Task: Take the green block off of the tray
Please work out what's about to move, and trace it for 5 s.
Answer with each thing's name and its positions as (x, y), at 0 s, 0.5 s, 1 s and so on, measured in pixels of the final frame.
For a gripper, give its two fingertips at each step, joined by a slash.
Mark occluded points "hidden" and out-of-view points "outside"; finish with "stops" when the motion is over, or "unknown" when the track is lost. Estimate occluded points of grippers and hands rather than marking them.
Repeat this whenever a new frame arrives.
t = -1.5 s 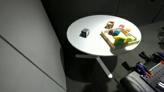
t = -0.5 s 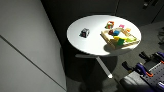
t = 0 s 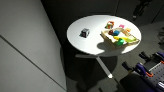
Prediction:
green block: (120, 42) (120, 42) (120, 42) (120, 42) (120, 42) (120, 42) (121, 42) (121, 42) (121, 41) (118, 37) (115, 34)
gripper: (140, 16)/(134, 20) (135, 20)/(132, 25) (135, 21)/(132, 25) (132, 26)/(129, 31) (127, 32)/(123, 37) (125, 37)/(122, 41) (123, 38)/(120, 43) (122, 40)/(119, 43) (123, 38)/(121, 41) (122, 34)/(119, 37) (116, 31)/(113, 34)

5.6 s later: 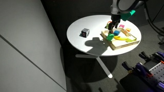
gripper: (116, 28)/(111, 32) (121, 29)/(116, 33) (125, 32)/(119, 36) (123, 33)/(119, 37) (122, 31)/(120, 36) (120, 31)/(122, 36) (121, 31)/(122, 36) (118, 31)/(119, 36) (115, 33)/(117, 38) (112, 34)/(115, 39) (110, 36)/(112, 40)

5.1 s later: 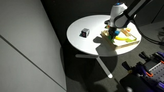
green block: (111, 39) (111, 37) (111, 32) (108, 32) (105, 34) (102, 37) (100, 39) stops
gripper: (110, 36)/(112, 40) (110, 35)/(112, 38) (110, 31)/(111, 34) (107, 30)/(109, 33) (105, 30)/(107, 34) (109, 31)/(110, 36) (115, 32)/(115, 37) (121, 33)/(119, 37) (128, 32)/(126, 37) (135, 31)/(132, 36) (138, 28)/(133, 32)

